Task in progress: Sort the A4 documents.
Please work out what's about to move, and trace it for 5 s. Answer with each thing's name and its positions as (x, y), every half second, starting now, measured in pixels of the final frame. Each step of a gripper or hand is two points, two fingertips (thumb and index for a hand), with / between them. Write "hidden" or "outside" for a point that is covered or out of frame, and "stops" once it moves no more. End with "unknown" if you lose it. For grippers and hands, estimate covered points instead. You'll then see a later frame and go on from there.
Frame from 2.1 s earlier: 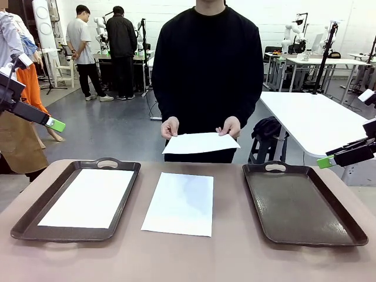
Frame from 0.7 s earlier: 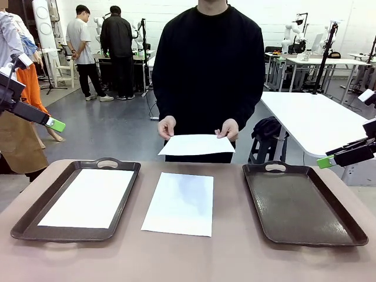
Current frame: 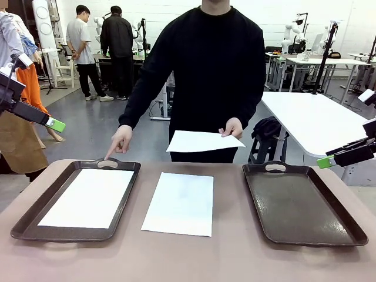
white A4 sheet: (203, 141) (199, 139) (196, 136) (193, 135) (193, 134) (193, 133) (192, 133) (192, 135) stops
hand on the right: (223, 136)/(229, 137) (218, 134)/(225, 136) (214, 132)/(221, 134) (212, 130)/(219, 132) stops
robot's left gripper: (63, 129)/(56, 125) (63, 129)/(56, 125) (67, 131)/(60, 129) (110, 143)/(99, 152) (133, 128)/(124, 147) (154, 124)/(147, 144) (167, 126)/(159, 147) (176, 126)/(171, 146) (176, 130)/(174, 139) (175, 135)/(175, 135) (175, 134)/(175, 135)

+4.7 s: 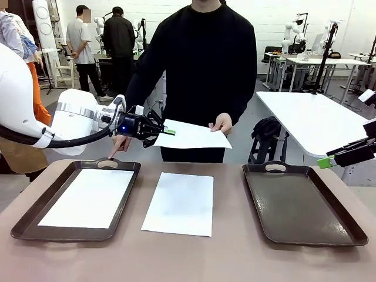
white A4 sheet: (191, 135) (192, 137) (187, 141) (183, 145) (181, 147) (170, 151) (151, 161) (131, 172) (111, 183) (97, 189) (91, 190)
hand on the right: (211, 130)/(219, 133) (212, 129)/(220, 132) (218, 78)/(220, 78) (223, 28)/(219, 25) (226, 8)/(219, 4) (227, 10)/(220, 5) (227, 41)/(222, 37) (225, 90)/(224, 90) (224, 140)/(226, 142) (226, 160)/(230, 163) (227, 160)/(230, 163)
robot's left gripper: (175, 135)/(175, 135) (176, 133)/(175, 134) (175, 134)/(175, 134) (175, 134)/(175, 134) (175, 134)/(175, 134) (170, 136)/(170, 136) (140, 142)/(140, 142) (124, 160)/(124, 161) (100, 167)/(100, 167) (86, 174)/(86, 174) (86, 176)/(85, 176)

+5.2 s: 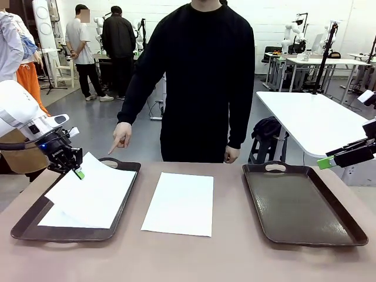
hand on the left: (126, 147)/(109, 153) (160, 145)/(159, 146) (162, 157)/(158, 157) (164, 158)/(160, 159) (160, 158)/(153, 160) (159, 158)/(152, 160) stops
hand on the right: (226, 160)/(229, 163) (225, 160)/(229, 163) (228, 161)/(232, 163) (228, 161)/(232, 163) (224, 161)/(228, 163) (224, 162)/(228, 163) (224, 162)/(228, 163) (223, 162)/(227, 163) (222, 162)/(227, 163) (222, 161)/(226, 163) (218, 160)/(221, 162)
robot's left gripper: (85, 177)/(80, 179) (84, 174)/(69, 181) (80, 170)/(59, 177) (81, 168)/(59, 177) (81, 168)/(59, 177) (81, 168)/(59, 177) (87, 154)/(65, 161) (91, 116)/(72, 121) (85, 120)/(70, 124) (76, 132)/(66, 129) (74, 131)/(64, 129)

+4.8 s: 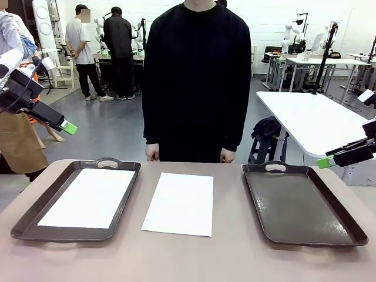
white A4 sheet: (182, 203) (182, 203) (182, 203) (181, 203) (182, 189) (183, 157) (180, 143) (179, 144) (184, 142) (183, 139) (177, 136)
hand on the left: (156, 159)/(149, 161) (158, 159)/(151, 160) (161, 163)/(156, 173) (164, 169)/(157, 173) (162, 164)/(157, 165) (159, 146)/(159, 150) (157, 137)/(157, 141) (159, 135)/(156, 138) (167, 134)/(163, 137) (167, 132)/(163, 136) (163, 131)/(159, 135)
hand on the right: (221, 161)/(225, 163) (213, 157)/(216, 161) (209, 162)/(216, 175) (202, 161)/(207, 175) (203, 156)/(207, 169) (200, 143)/(206, 151) (197, 137)/(203, 140) (200, 136)/(206, 139) (208, 134)/(213, 137) (207, 133)/(213, 136) (204, 131)/(209, 135)

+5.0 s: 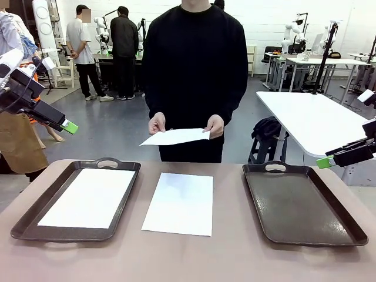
white A4 sheet: (177, 136) (183, 135) (187, 133) (195, 132) (194, 133) (194, 133) (194, 132) stops
hand on the left: (163, 131)/(159, 135) (127, 143)/(115, 150) (98, 152)/(80, 162) (109, 151)/(93, 160) (112, 150)/(95, 159) (115, 149)/(99, 158) stops
hand on the right: (204, 131)/(209, 135) (205, 130)/(211, 133) (207, 130)/(214, 131) (217, 127)/(224, 129) (216, 128)/(223, 130) stops
robot's left gripper: (75, 131)/(64, 129) (75, 131)/(64, 129) (75, 131)/(64, 129) (76, 131)/(65, 129) (112, 130)/(102, 140) (138, 127)/(130, 143) (158, 130)/(149, 150) (171, 127)/(163, 148) (176, 125)/(169, 146) (178, 124)/(174, 142) (179, 127)/(177, 134)

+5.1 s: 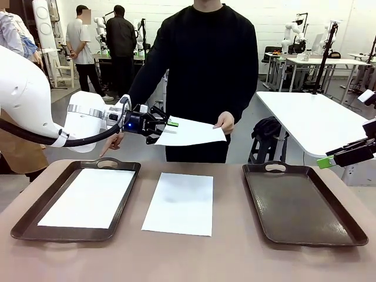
white A4 sheet: (191, 132) (191, 133) (190, 137) (188, 141) (184, 142) (180, 144) (158, 155) (135, 167) (113, 177) (99, 184) (95, 190)
hand on the right: (213, 127)/(222, 130) (213, 127)/(221, 130) (216, 130)/(220, 133) (219, 136)/(221, 139) (223, 146)/(226, 148) (227, 157)/(230, 157) stops
robot's left gripper: (178, 128)/(178, 133) (178, 131)/(178, 131) (178, 130)/(178, 131) (178, 131)/(178, 131) (178, 131)/(178, 131) (178, 131)/(178, 131) (166, 134)/(166, 134) (131, 150)/(131, 150) (111, 163)/(111, 163) (87, 169)/(87, 169) (87, 178)/(87, 178)

